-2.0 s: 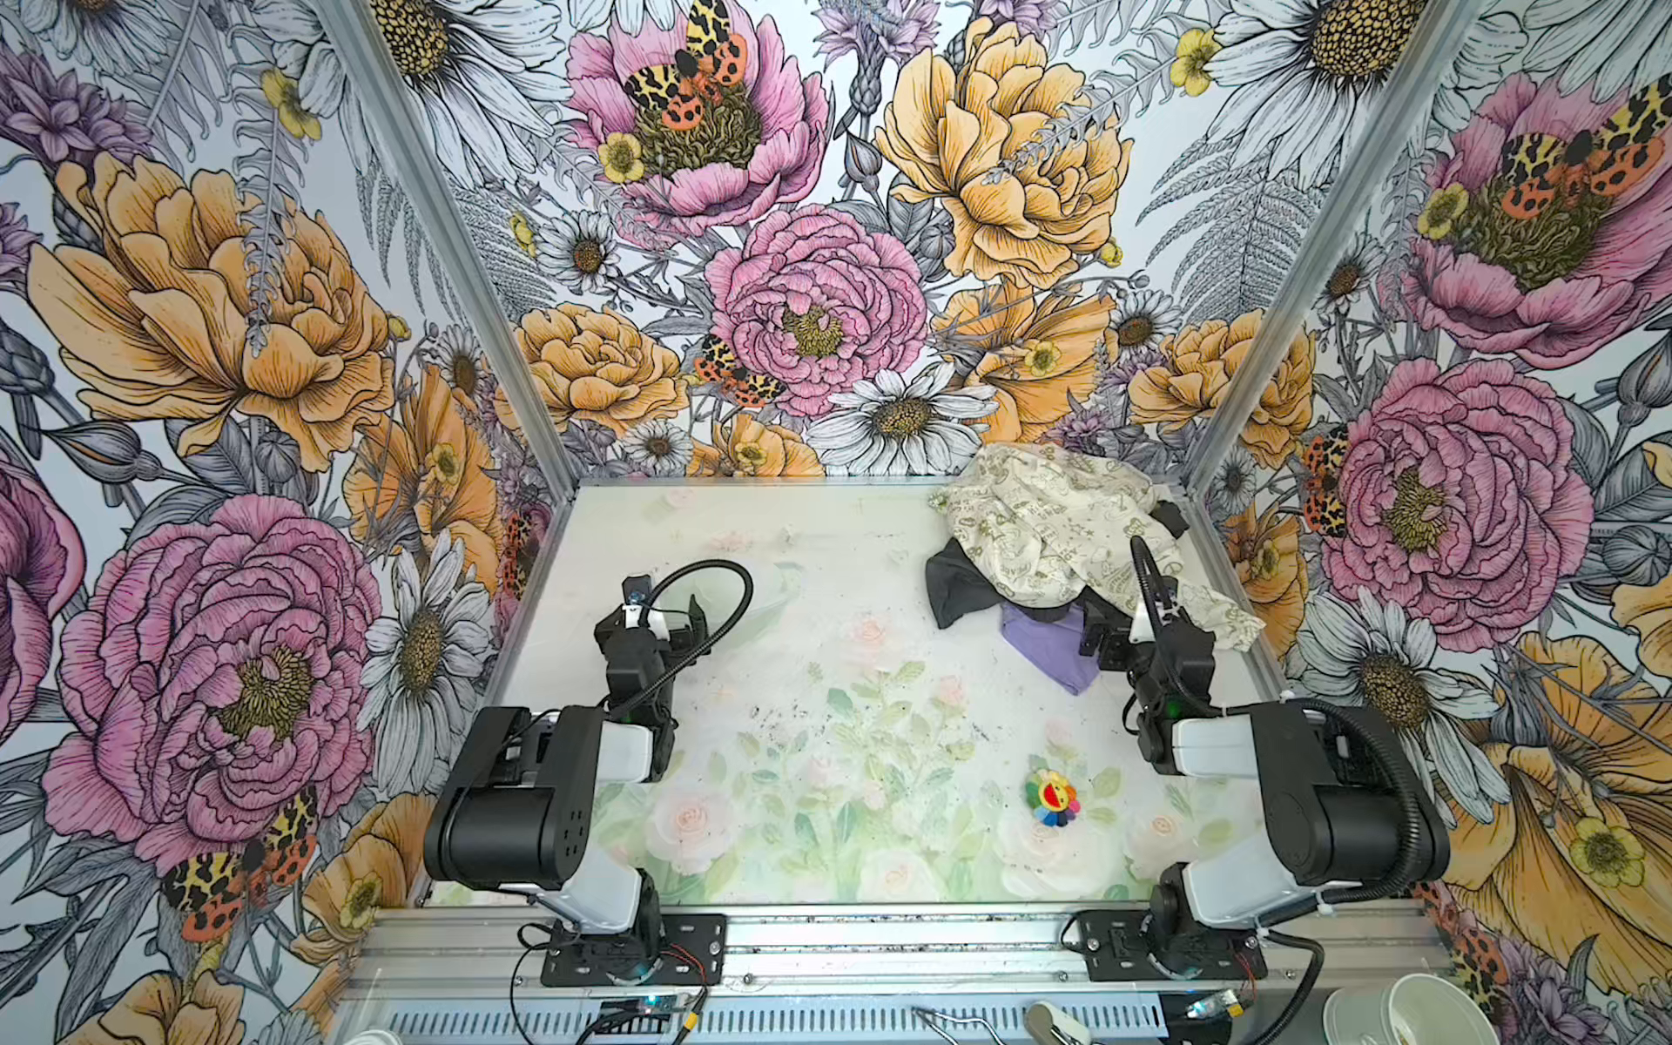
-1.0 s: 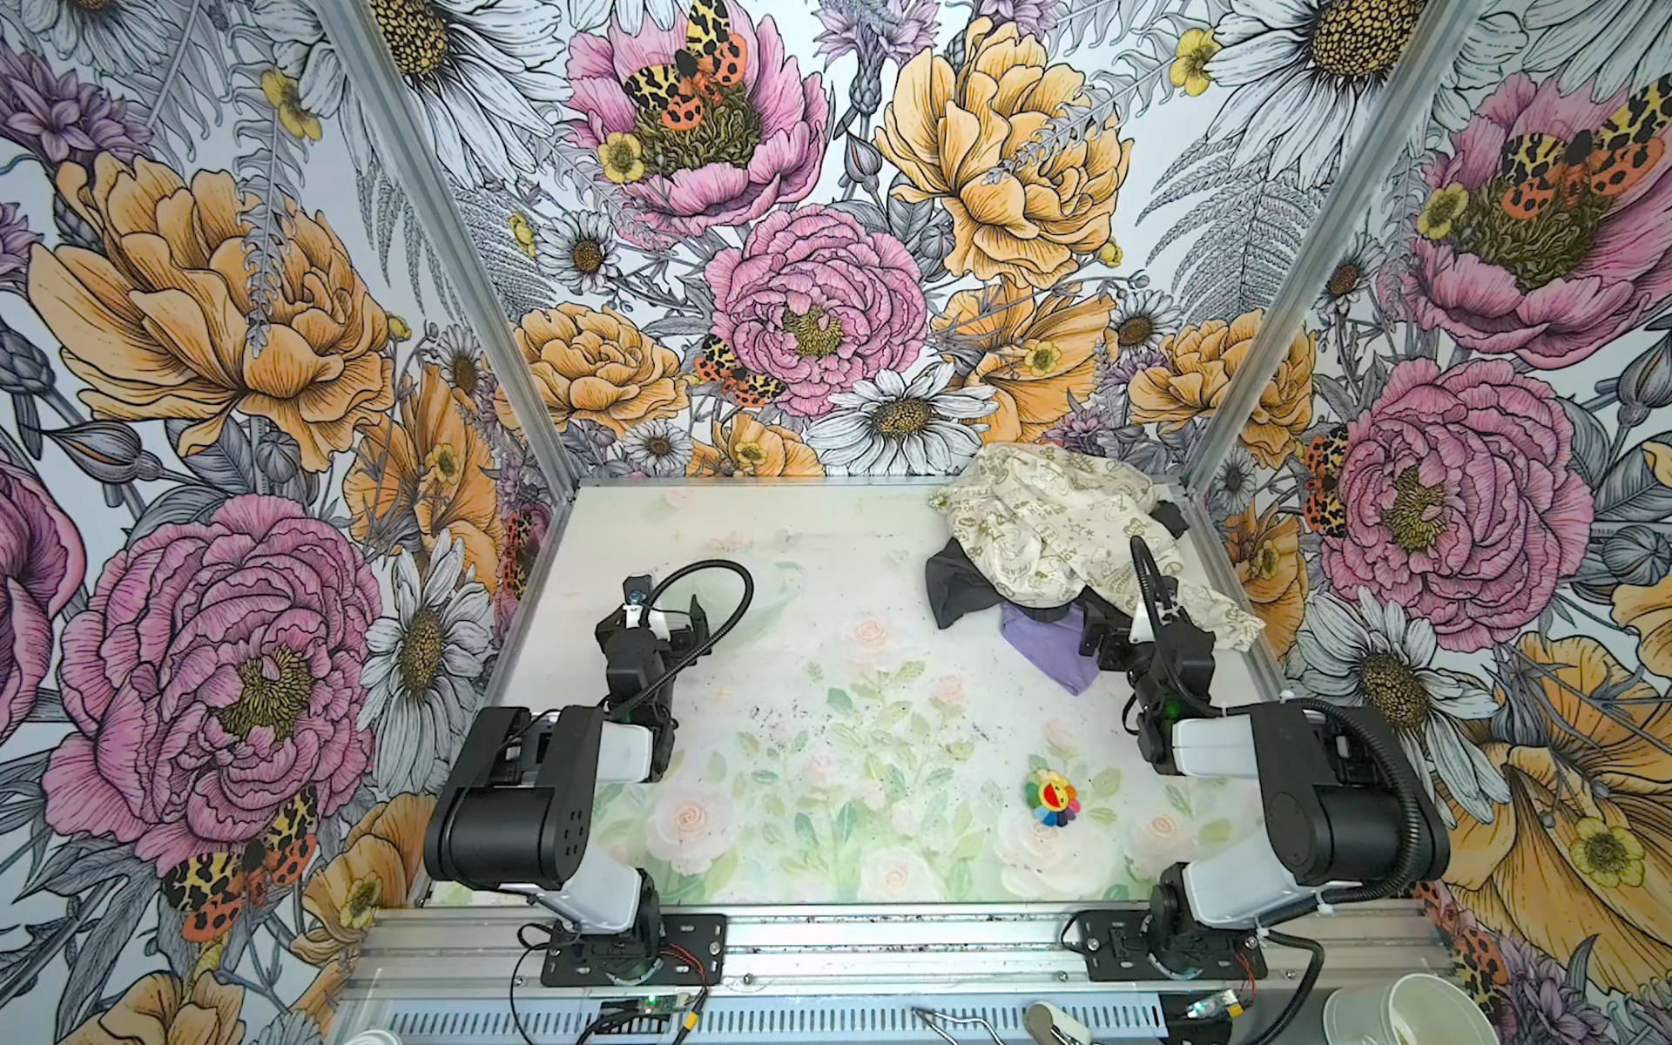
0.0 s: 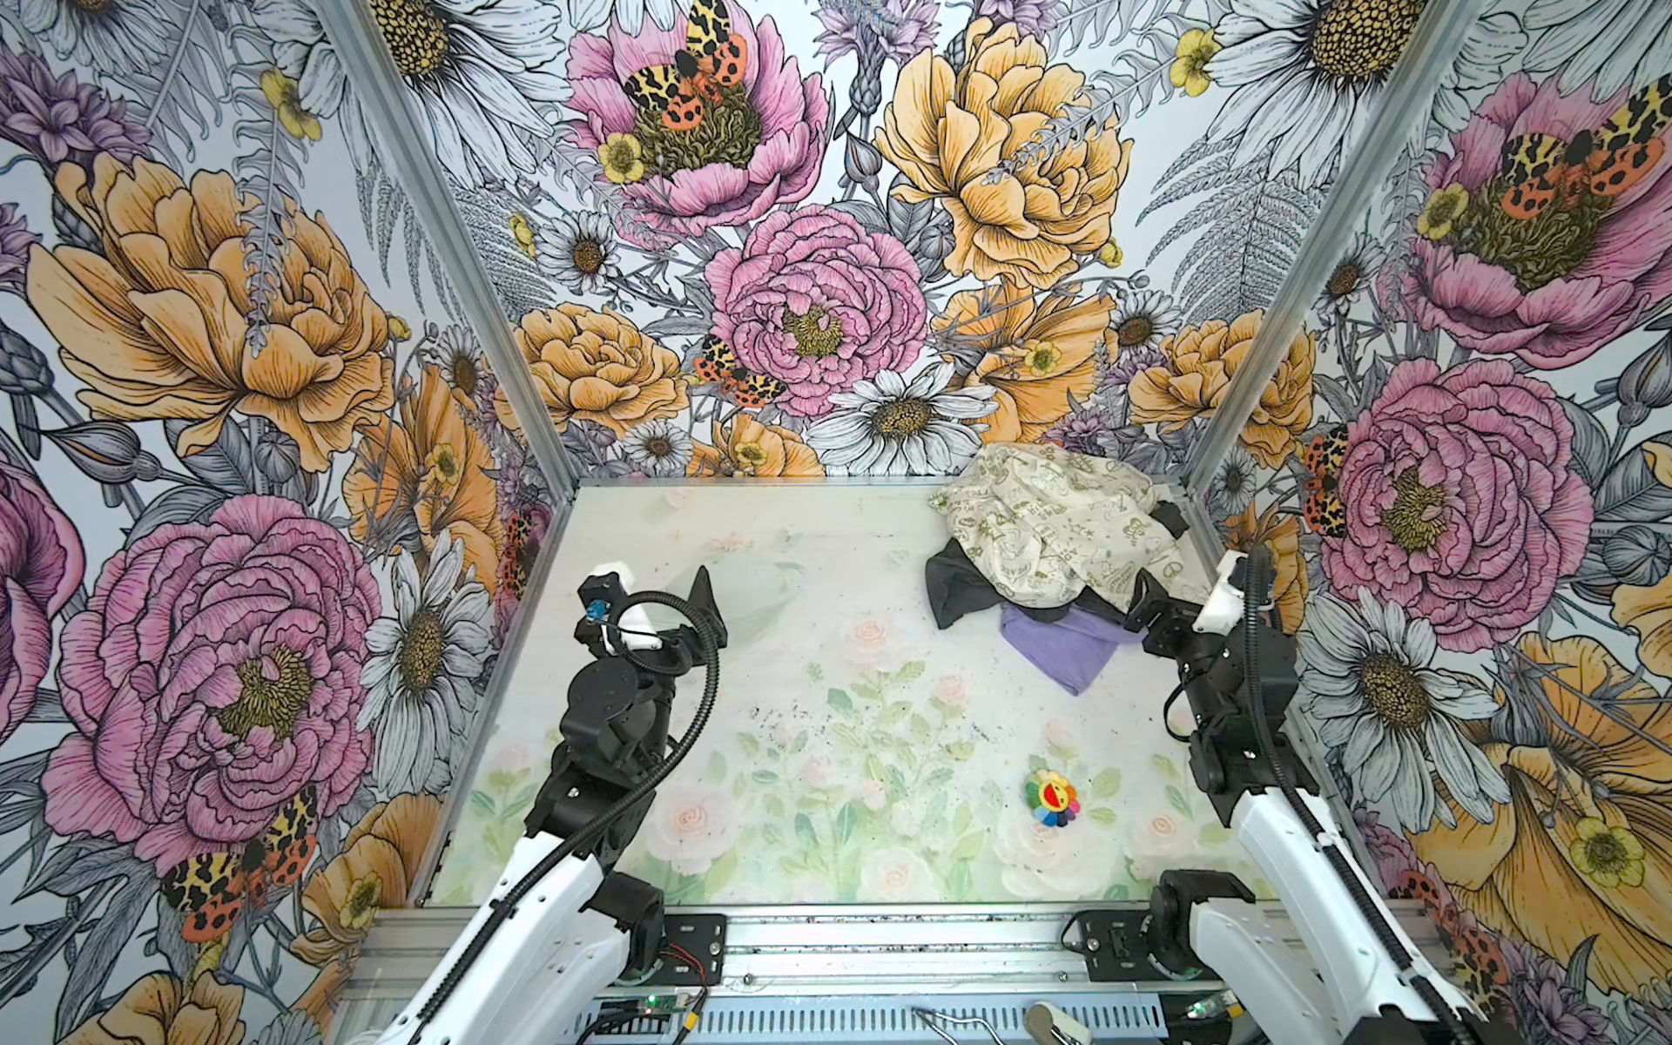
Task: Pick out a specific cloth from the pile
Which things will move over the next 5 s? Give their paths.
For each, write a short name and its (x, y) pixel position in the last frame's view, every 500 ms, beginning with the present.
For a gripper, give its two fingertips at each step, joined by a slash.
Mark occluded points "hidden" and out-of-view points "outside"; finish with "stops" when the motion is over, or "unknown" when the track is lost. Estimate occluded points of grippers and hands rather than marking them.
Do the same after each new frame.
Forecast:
purple cloth: (1066, 635) (1066, 635) (1066, 635) (1066, 635) (1066, 635) (1063, 627) (1061, 611) (1070, 590) (1092, 551) (1106, 519) (1086, 554)
left gripper: (617, 570)/(703, 564) (667, 606)/(747, 610) (698, 630)/(774, 640) (692, 629)/(767, 640) (688, 628)/(764, 638) stops
right gripper: (1142, 570)/(1215, 575) (1110, 628)/(1163, 623) (1083, 669)/(1118, 656) (1065, 677)/(1089, 657) (1060, 679)/(1076, 662) (1064, 657)/(1074, 645) (1085, 613)/(1093, 604) (1114, 541)/(1122, 533) (1153, 446)/(1161, 438) (1174, 356)/(1182, 349) (1019, 376)/(1029, 368)

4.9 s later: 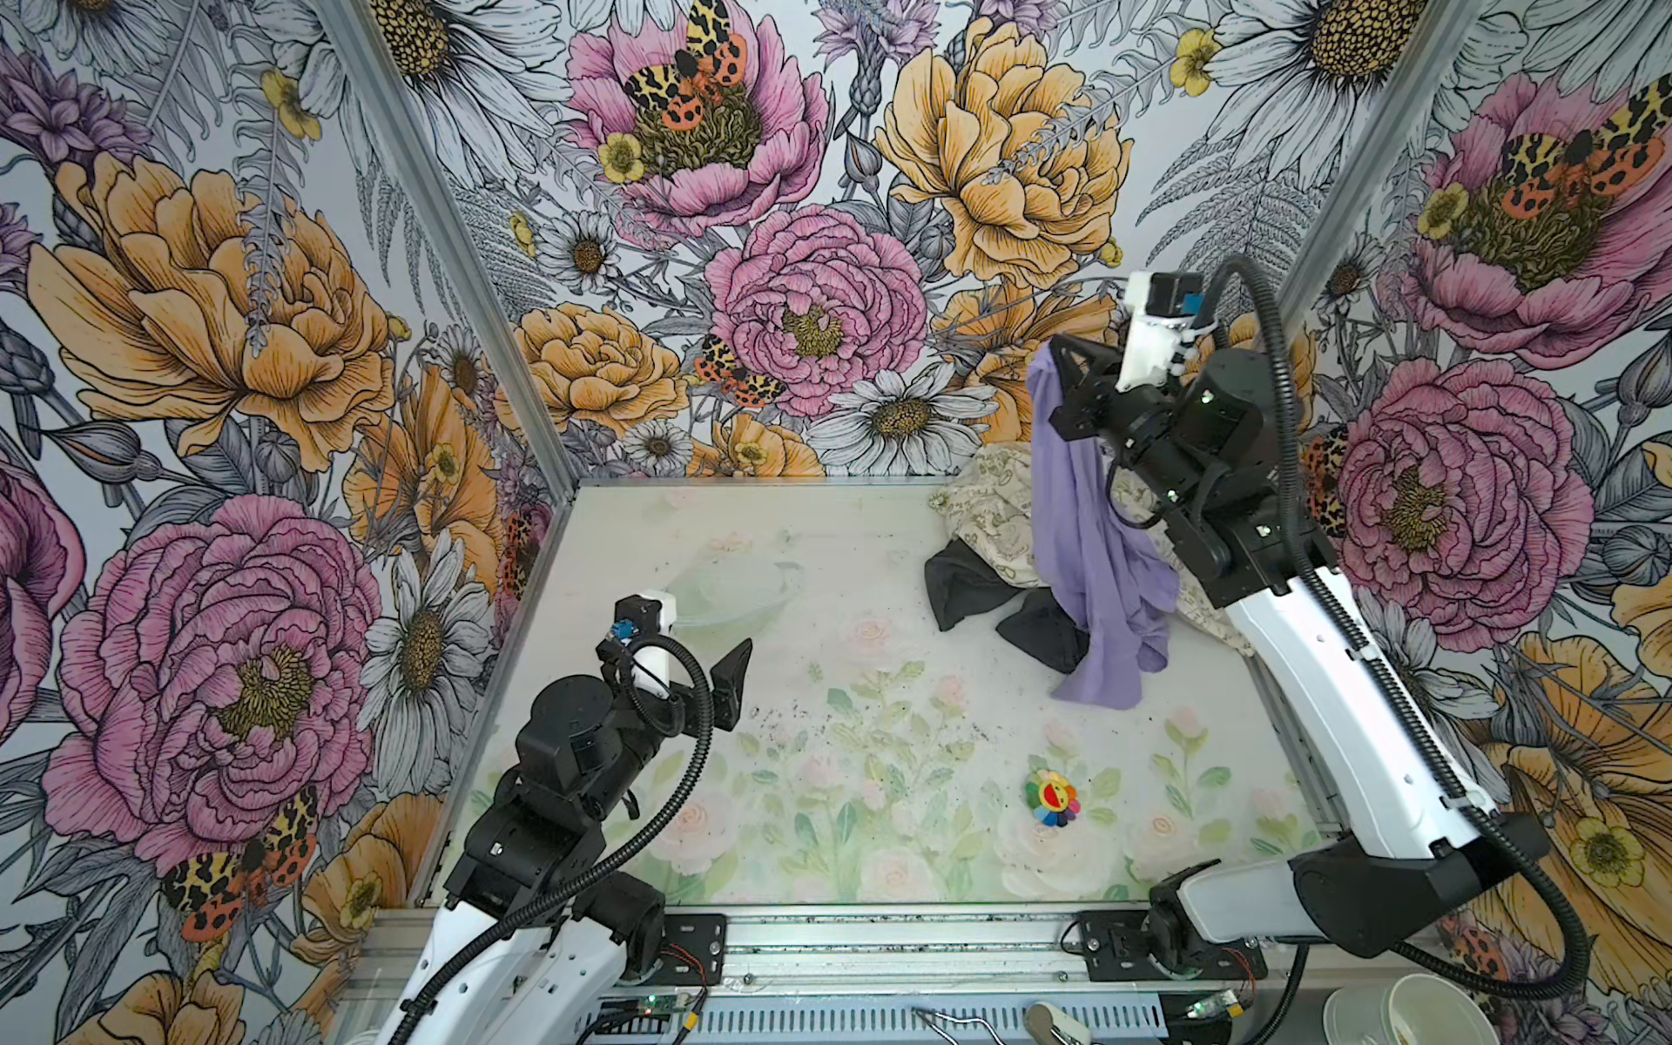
purple cloth: (1097, 543) (1017, 624) (1006, 635) (1006, 635) (1006, 635) (1030, 618) (997, 580) (957, 621) (946, 640) stops
right gripper: (1048, 347)/(1055, 340) (836, 557)/(860, 547) (1002, 531)/(1035, 525) (1077, 565)/(1109, 551) (1079, 587)/(1091, 576) (1079, 512)/(1087, 504) (939, 415)/(947, 407) (837, 514)/(859, 508) (951, 555)/(983, 546) (1047, 600)/(1079, 584) (1073, 643)/(1093, 627)

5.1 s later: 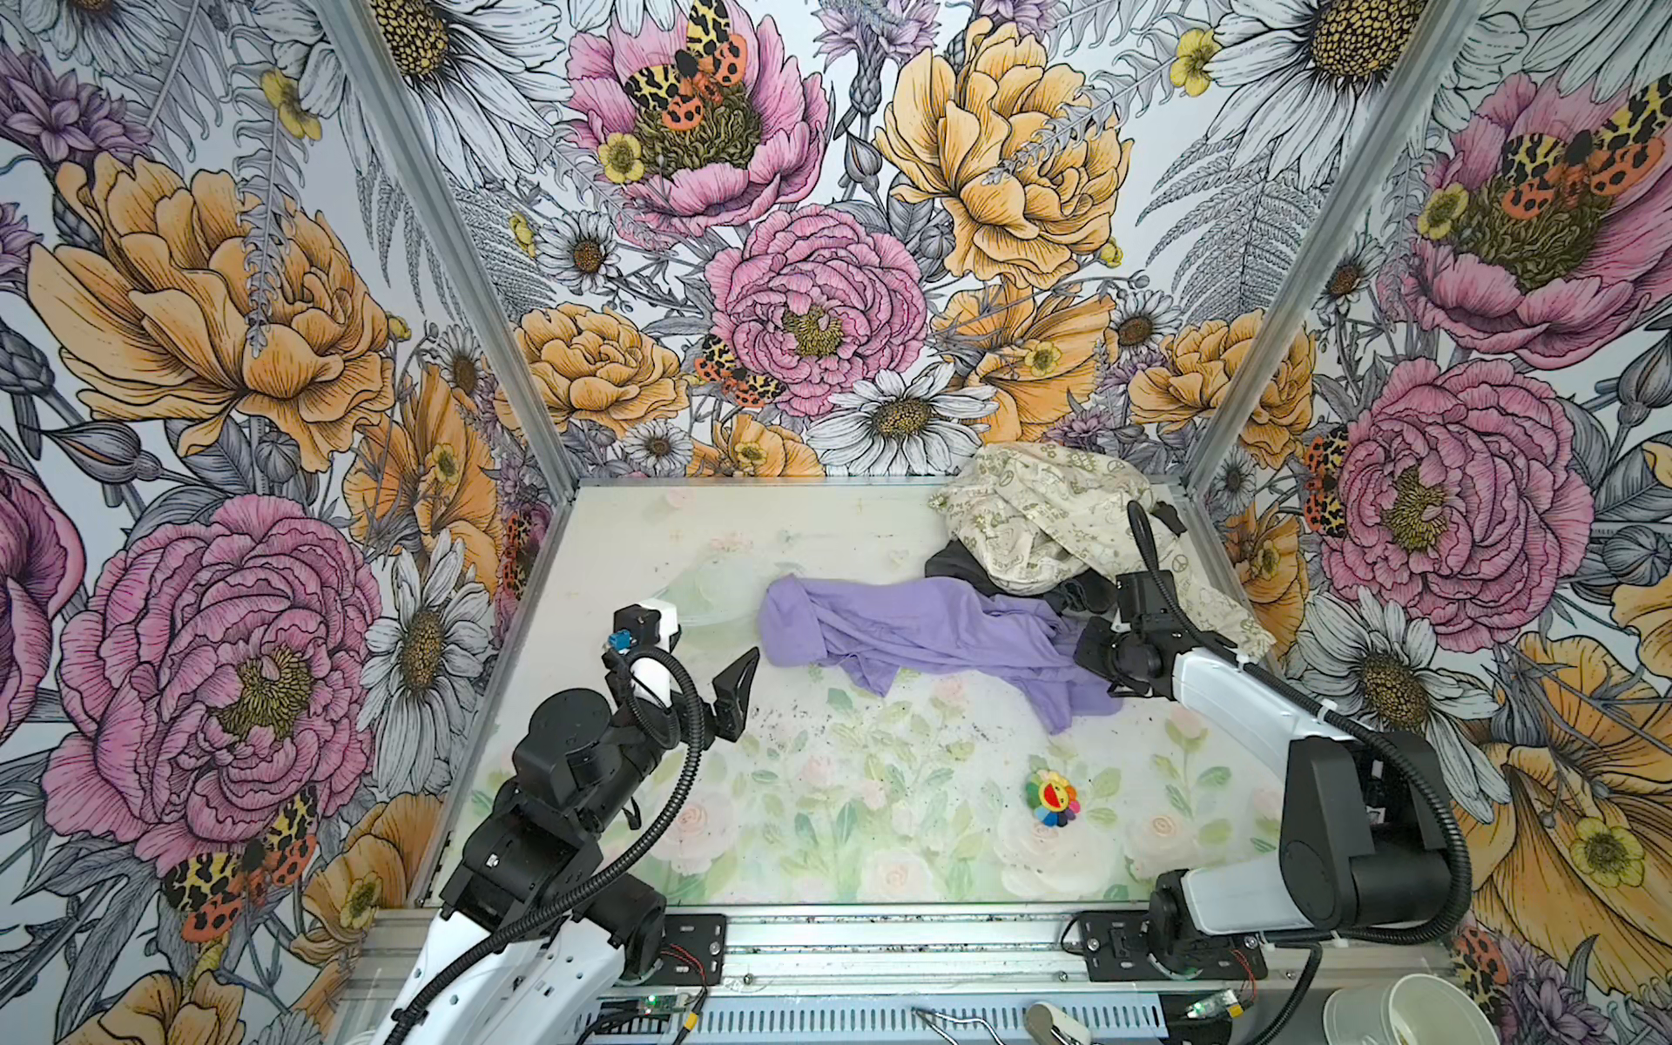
purple cloth: (946, 640) (943, 629) (931, 570) (861, 555) (776, 541) (771, 611) (781, 630) (790, 630) (796, 629) (761, 588) (681, 546)
left gripper: (682, 635)/(758, 648) (682, 635)/(758, 648) (681, 634)/(757, 648) (679, 632)/(755, 645) (677, 632)/(752, 645) (677, 632)/(752, 645) (676, 628)/(745, 638) (702, 623)/(755, 629) (740, 625)/(780, 637) (719, 568)/(737, 575) (661, 480)/(686, 485)
right gripper: (1076, 653)/(1092, 637) (1074, 585)/(1084, 575) (995, 421)/(1003, 413) (814, 357)/(821, 349) (724, 366)/(731, 358) (763, 543)/(771, 533) (823, 605)/(855, 588) (893, 598)/(933, 584) (945, 597)/(993, 588) (954, 592)/(1008, 587) (953, 590)/(1008, 585)

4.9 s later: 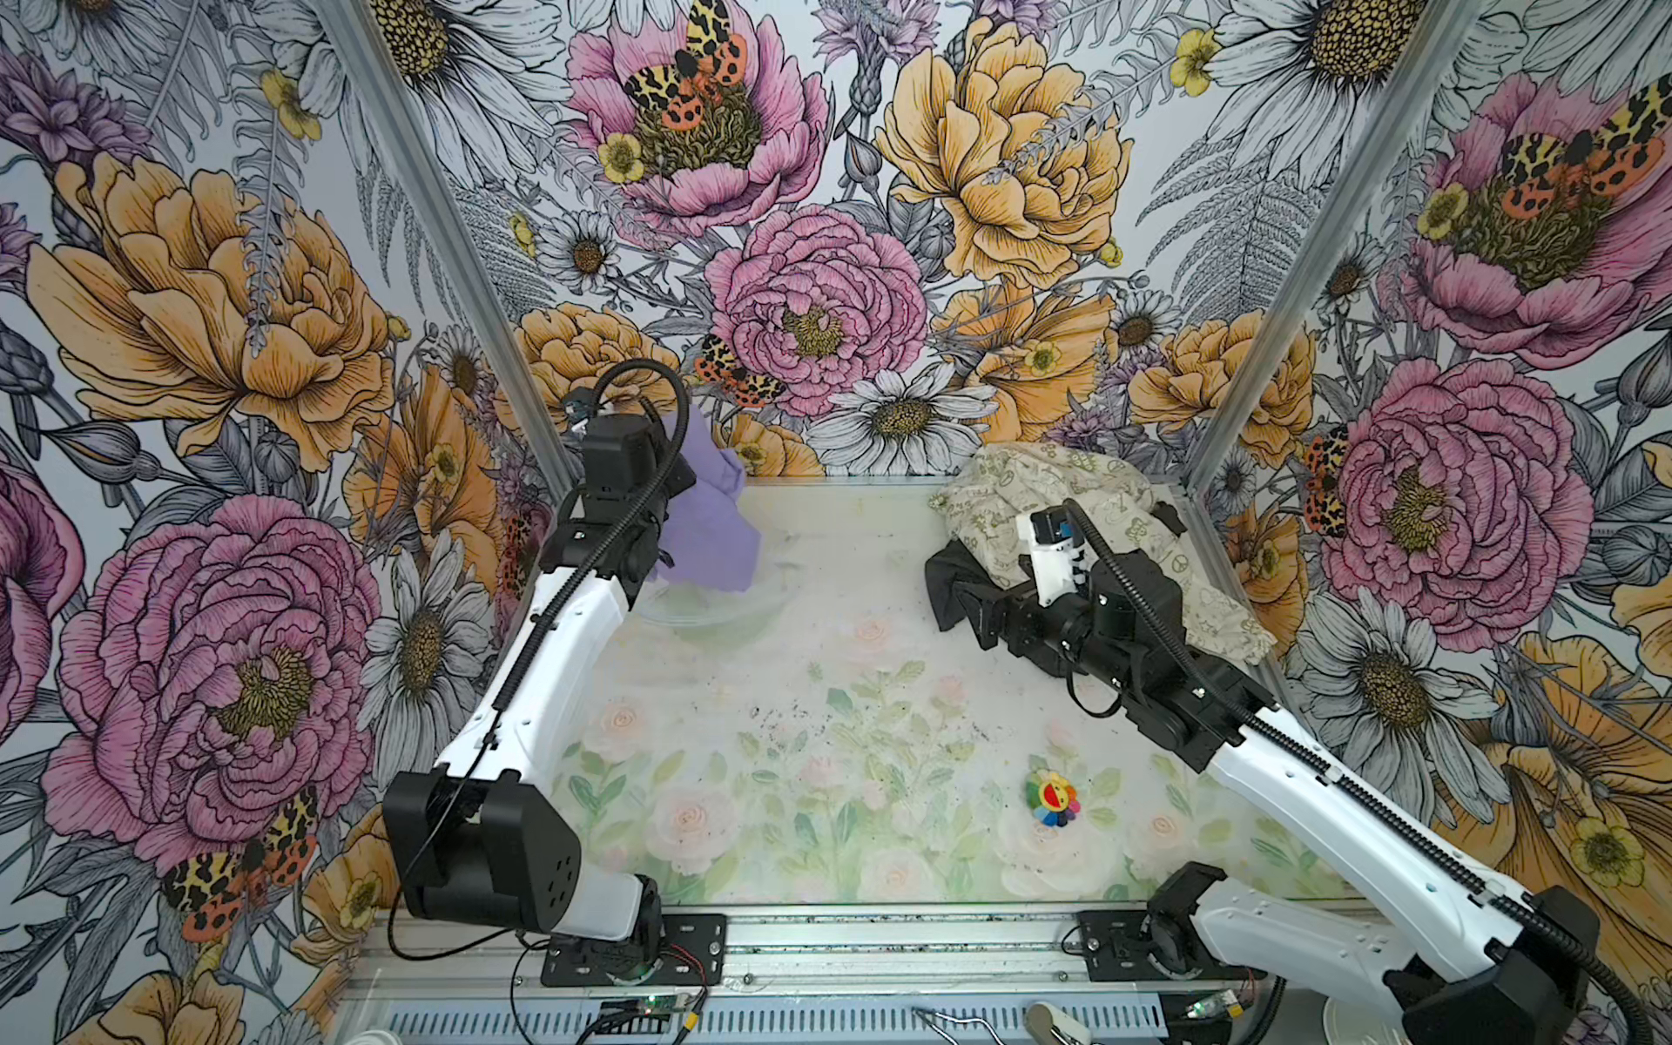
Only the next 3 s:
purple cloth: (690, 507) (658, 642) (653, 632) stops
left gripper: (669, 462)/(685, 468) (638, 525)/(689, 530) (610, 561)/(673, 563) (592, 621)/(657, 616) (608, 610)/(673, 606) (618, 601)/(683, 598) (619, 598)/(685, 596)
right gripper: (954, 590)/(1008, 585) (952, 590)/(1009, 585) (969, 591)/(1031, 589) (1067, 607)/(1125, 607) (1082, 613)/(1141, 613) stops

